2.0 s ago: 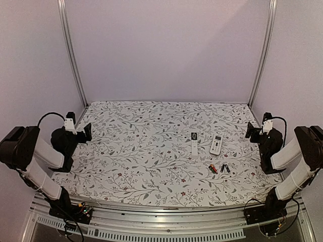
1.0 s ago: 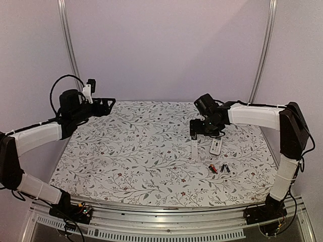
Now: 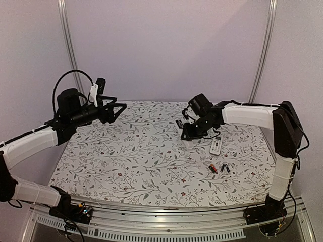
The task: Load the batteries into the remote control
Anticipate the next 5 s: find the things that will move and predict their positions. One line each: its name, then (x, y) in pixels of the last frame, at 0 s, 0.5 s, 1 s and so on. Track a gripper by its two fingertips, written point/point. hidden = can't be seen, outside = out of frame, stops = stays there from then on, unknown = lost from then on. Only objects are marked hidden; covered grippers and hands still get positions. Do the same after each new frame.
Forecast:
slim white remote control: (184, 134) (181, 102) (178, 91) (174, 89) (168, 87) (167, 87) (170, 83) (166, 90) (162, 90) (160, 86) (161, 83)
white battery cover: hidden (178, 90) (177, 92) (173, 90) (167, 88) (166, 88) (170, 84) (167, 90) (163, 90) (161, 86) (162, 82)
robot's left gripper: (116, 100)/(126, 106) (153, 86)/(154, 102) (174, 82)/(176, 88) (175, 82)/(176, 84) (160, 77)/(163, 76) (159, 78)/(163, 77) (153, 80)/(164, 86) (168, 83)/(172, 95) (169, 83)/(170, 85) (162, 80)/(165, 80) (161, 80)/(165, 81)
robot's right gripper: (182, 138)/(187, 138) (181, 91)/(181, 87) (177, 102)/(177, 97) (177, 102)/(177, 96) (162, 99)/(180, 85) (166, 96)/(171, 92) (167, 97)/(170, 93) (166, 110)/(166, 105) (164, 108)/(169, 95) (158, 102)/(170, 87) (164, 99)/(169, 93)

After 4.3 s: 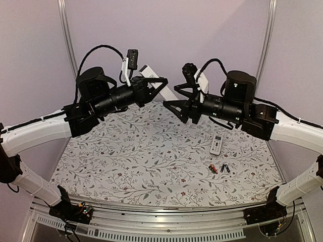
slim white remote control: (160, 88) (161, 84) (161, 81) (162, 77) (159, 82) (157, 78) (158, 76) (154, 70) (154, 72) (155, 73) (156, 74)
white battery cover: (161, 87) (162, 84) (163, 80) (164, 77) (161, 82) (160, 77) (160, 74) (155, 68) (156, 69) stops
robot's left gripper: (163, 80)/(166, 81) (162, 80)/(165, 80) (152, 80)/(162, 90) (162, 80)/(167, 93) (165, 83)/(166, 88) (160, 76)/(162, 76) (160, 74)/(161, 73) (156, 70)/(157, 68) (156, 70)/(157, 69) (158, 72)/(158, 70) (159, 73)/(159, 71)
robot's right gripper: (164, 103)/(174, 89) (162, 99)/(169, 91) (167, 95)/(171, 90) (166, 98)/(167, 92) (164, 105)/(165, 99) (174, 110)/(181, 80) (167, 102)/(173, 80) (172, 88)/(175, 80) (172, 97)/(177, 82) (175, 92)/(179, 84) (180, 91)/(185, 80)

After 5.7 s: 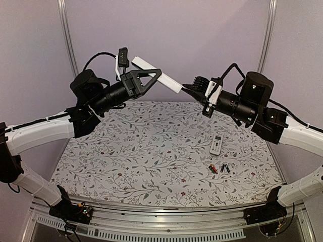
slim white remote control: (157, 75) (157, 76) (150, 74) (137, 71) (130, 71) (131, 72) (134, 77) (145, 97) (147, 102) (153, 120) (164, 154)
white battery cover: (159, 72) (161, 71) (169, 66) (179, 92) (182, 135) (179, 147) (179, 150) stops
robot's left gripper: (159, 74)/(160, 72) (159, 74)/(160, 72) (155, 74)/(155, 72) (132, 66)/(134, 65) (132, 69)/(134, 69) (132, 69)/(134, 69) (134, 73)/(137, 74) (150, 92)/(151, 98) (154, 99)/(155, 107) (153, 91)/(157, 114) (113, 71)/(127, 85)
robot's right gripper: (182, 88)/(183, 86) (183, 86)/(183, 86) (189, 83)/(189, 83) (197, 90)/(197, 90) (189, 139)/(189, 139) (191, 149)/(194, 151) (189, 133)/(197, 136) (176, 116)/(179, 92) (161, 120)/(162, 106) (164, 119)/(165, 112) (180, 165)/(181, 159)

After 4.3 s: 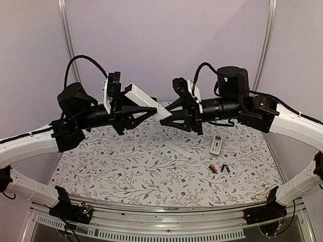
slim white remote control: (148, 103) (159, 138) (170, 173) (170, 177) stops
robot's left gripper: (156, 101)/(156, 109) (122, 74)/(133, 95) (115, 77)/(131, 88) (115, 78)/(131, 88) (120, 86)/(136, 99) (138, 127)/(147, 142) (146, 163)/(146, 181) stops
robot's right gripper: (161, 121)/(162, 113) (175, 141)/(176, 135) (182, 178)/(183, 172) (181, 184)/(182, 178) (178, 178)/(179, 161) (213, 138)/(219, 137) (218, 158)/(221, 158) (211, 166)/(214, 165) (209, 168)/(212, 167) (212, 165)/(214, 165) (213, 166)/(214, 166)

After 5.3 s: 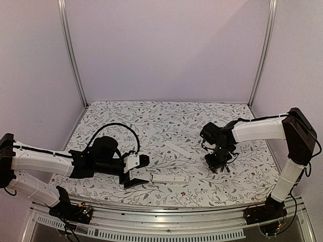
red battery: (214, 168) (215, 167) (215, 165) (214, 160) (196, 161) (180, 170) (179, 173) (180, 176) stops
robot's left gripper: (147, 163)/(148, 183) (147, 163)/(148, 183) (147, 163)/(148, 183) (147, 163)/(148, 182) (144, 162)/(146, 181) (130, 143)/(137, 162) (127, 139)/(136, 158) stops
robot's right gripper: (214, 167)/(215, 166) (215, 166)/(217, 165) (216, 166)/(217, 165) (217, 162)/(218, 161) (190, 159)/(190, 158) (178, 172)/(178, 171) (178, 175)/(178, 174) (179, 178)/(180, 176) stops

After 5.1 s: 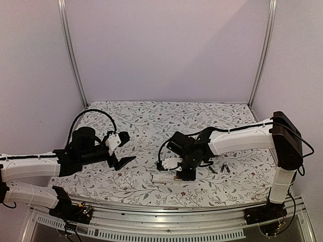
green battery: (212, 169) (212, 169) (212, 169) (212, 169) (212, 169) (212, 169) (206, 169) (190, 171) (174, 174) (178, 177) (180, 178)
robot's left gripper: (126, 138)/(135, 157) (127, 138)/(135, 157) (127, 138)/(135, 158) (128, 139)/(136, 159) (128, 139)/(136, 159) (129, 140)/(137, 160) (141, 161)/(143, 182) (143, 167)/(144, 187) stops
robot's right gripper: (180, 178)/(180, 174) (176, 175)/(176, 171) (182, 153)/(184, 149) (207, 168)/(216, 163) (209, 171)/(216, 167) (210, 170)/(213, 169) (208, 170)/(209, 170) (174, 168)/(175, 167) (173, 174)/(173, 173) (176, 176)/(177, 175) (178, 178)/(178, 177)

